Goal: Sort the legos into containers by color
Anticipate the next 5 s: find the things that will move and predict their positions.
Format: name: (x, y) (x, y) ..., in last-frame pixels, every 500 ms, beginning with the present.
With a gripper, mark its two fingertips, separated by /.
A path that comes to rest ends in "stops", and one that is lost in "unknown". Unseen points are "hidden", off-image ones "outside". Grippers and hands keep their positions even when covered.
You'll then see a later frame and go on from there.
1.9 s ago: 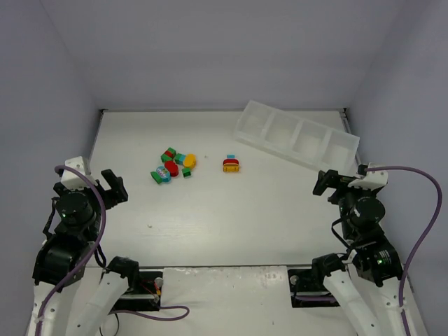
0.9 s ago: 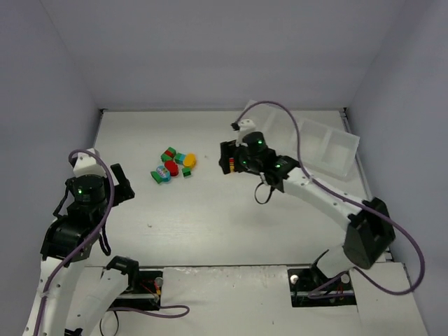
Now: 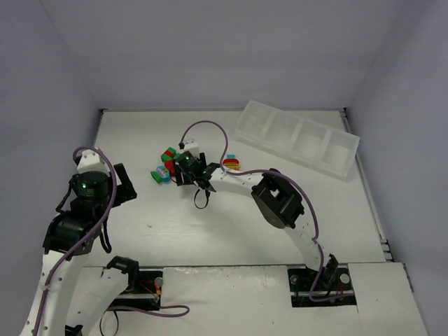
robot's left gripper: (105, 190)/(129, 183) (105, 193)/(129, 185) (109, 191)/(133, 184) (122, 185)/(144, 178) (128, 189)/(150, 183) (134, 190)/(155, 182) (143, 188)/(162, 180) (150, 174)/(167, 165) (153, 178)/(170, 169) (149, 172)/(169, 170) (157, 167)/(174, 175)
robot's right gripper: (183, 178)/(197, 174) (186, 173)/(191, 172) (212, 152)/(218, 151) (319, 142)/(325, 145) (334, 154)/(339, 158) (329, 140)/(342, 149) (289, 140)/(304, 145) (275, 149)/(290, 152) (272, 152)/(287, 155) (270, 157)/(285, 159) (268, 158)/(283, 159)

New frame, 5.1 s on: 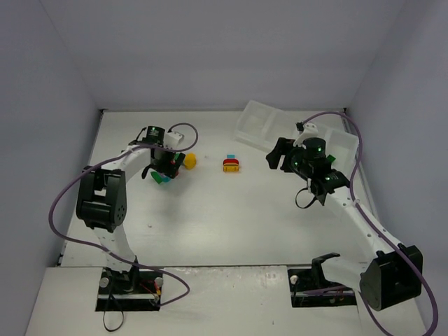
red oval brick: (171, 168) (171, 168) (173, 169) (188, 155) (208, 168) (209, 169) (212, 166) (243, 145) (295, 141) (308, 148) (314, 143)
teal printed oval brick: (163, 174) hidden hidden hidden (200, 176) hidden hidden (197, 180) (197, 180) (199, 181) (201, 182)
robot's left gripper: (157, 167)/(174, 176) (158, 172)/(172, 182) (162, 174)/(171, 180) (173, 156)/(183, 165) (196, 168)/(204, 179) (196, 168)/(205, 180) (196, 168)/(205, 180) (194, 177)/(202, 188) (194, 177)/(203, 188) (196, 177)/(204, 189) (199, 179)/(207, 190)
robot's right gripper: (268, 158)/(283, 159) (268, 158)/(283, 159) (267, 159)/(281, 160) (242, 160)/(254, 159) (212, 163)/(224, 161) (207, 167)/(218, 166) (207, 167)/(212, 167) (239, 145)/(243, 145) (297, 141)/(303, 143) (305, 145)/(313, 149) (290, 133)/(302, 138)

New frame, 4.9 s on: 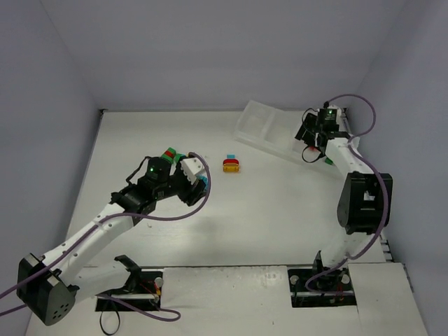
teal printed oval brick: (201, 182) (204, 180) (208, 180) (209, 180) (208, 179) (218, 172) (222, 171) (221, 175) (221, 174) (222, 173) (226, 169)
robot's left gripper: (198, 179)/(206, 190) (202, 176)/(210, 188) (205, 175)/(212, 187) (205, 175)/(212, 187) (203, 173)/(211, 185) (200, 174)/(208, 190) (198, 174)/(207, 194) (203, 167)/(213, 187) (208, 165)/(217, 181) (211, 169)/(216, 178) (212, 167)/(216, 176)
robot's right gripper: (298, 138)/(309, 143) (229, 154)/(241, 153) (210, 172)/(220, 169) (203, 181)/(212, 178) (205, 179)/(209, 178) (216, 174)/(219, 173) (221, 171)/(224, 170) (220, 173)/(223, 172) (219, 172)/(222, 172) (219, 170)/(222, 170) (223, 168)/(226, 168)

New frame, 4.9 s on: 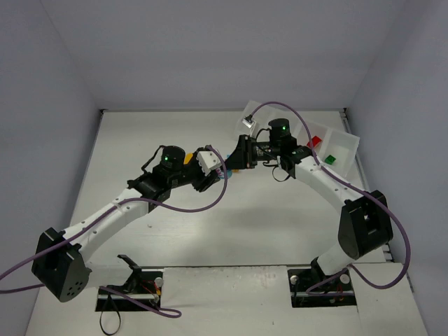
teal printed oval brick: (223, 171) (237, 158) (261, 141) (277, 131) hidden (284, 127) (284, 127) (284, 127) hidden (284, 127) (284, 127)
green rectangular brick: hidden (212, 177) (207, 179) (205, 181) (209, 180) (212, 177) hidden hidden (236, 158) hidden (341, 153)
robot's left gripper: (212, 167)/(217, 176) (208, 171)/(213, 179) (201, 168)/(208, 176) (200, 175)/(206, 183) (205, 172)/(210, 181) (210, 170)/(214, 179) (212, 171)/(216, 180) (212, 169)/(216, 180) (188, 160)/(206, 175) (175, 171)/(198, 177) (177, 175)/(199, 181)
robot's right gripper: (223, 168)/(225, 168) (235, 159)/(237, 159) (271, 128)/(276, 130) (270, 128)/(283, 132) (241, 137)/(252, 136) (219, 172)/(228, 167) (210, 178)/(218, 172) (211, 176)/(214, 175) (289, 139)/(295, 141) (340, 141)/(345, 144) (334, 140)/(347, 148)

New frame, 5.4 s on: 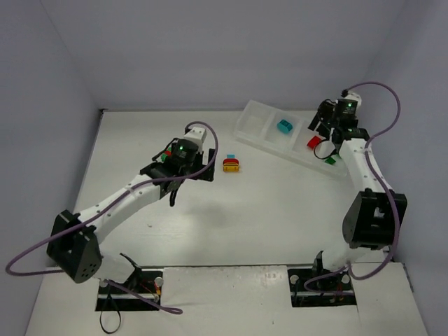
small teal brick: (230, 157) hidden hidden hidden hidden (237, 163) (235, 163) stops
red curved brick: (230, 162) hidden hidden hidden hidden (232, 168) (231, 170) (230, 173) (229, 173) (227, 173) (225, 173)
yellow rectangular brick: (230, 168) hidden hidden hidden hidden hidden hidden hidden (224, 176) stops
robot's left gripper: (189, 166)/(212, 170) (213, 166)/(234, 169) (216, 169)/(237, 172) (221, 168)/(241, 170) (220, 171)/(232, 173) (223, 165)/(232, 174) (223, 169)/(231, 181) (223, 168)/(230, 181) (221, 167)/(230, 184) (223, 162)/(235, 182) (225, 165)/(233, 178)
robot's right gripper: (314, 127)/(328, 134) (299, 148)/(312, 154) (296, 157)/(309, 163) (295, 160)/(308, 166) (292, 161)/(304, 166) (255, 165)/(263, 165) (236, 168)/(244, 167) (232, 171)/(236, 170) (232, 170)/(235, 169) stops

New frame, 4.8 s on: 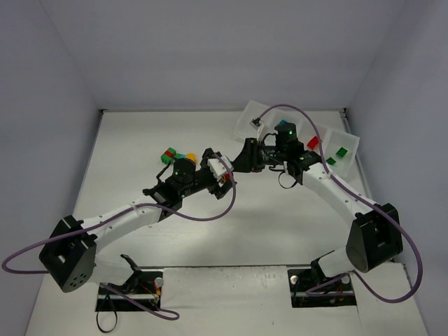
small teal brick: (234, 165) hidden (249, 152) (260, 146) (271, 139) hidden hidden hidden hidden hidden hidden
red curved brick: (225, 174) (225, 173) (225, 178) (224, 180) (224, 182) (223, 184) (226, 181) (227, 179) (227, 179) (228, 175) (229, 175)
robot's left gripper: (225, 164)/(235, 181) (224, 165)/(233, 177) (222, 171)/(231, 183) (221, 171)/(229, 183) (220, 173)/(228, 186) (220, 174)/(227, 187) (224, 169)/(230, 183) (225, 170)/(232, 183) (225, 168)/(232, 182) (216, 163)/(227, 183) (218, 166)/(228, 187)
robot's right gripper: (229, 170)/(232, 169) (229, 170)/(232, 170) (248, 157)/(251, 158) (270, 135)/(275, 136) (271, 129)/(285, 134) (246, 140)/(257, 140) (227, 171)/(235, 168) (224, 176)/(229, 173) (225, 178)/(227, 177) (227, 176)/(230, 175) (227, 176)/(230, 174)

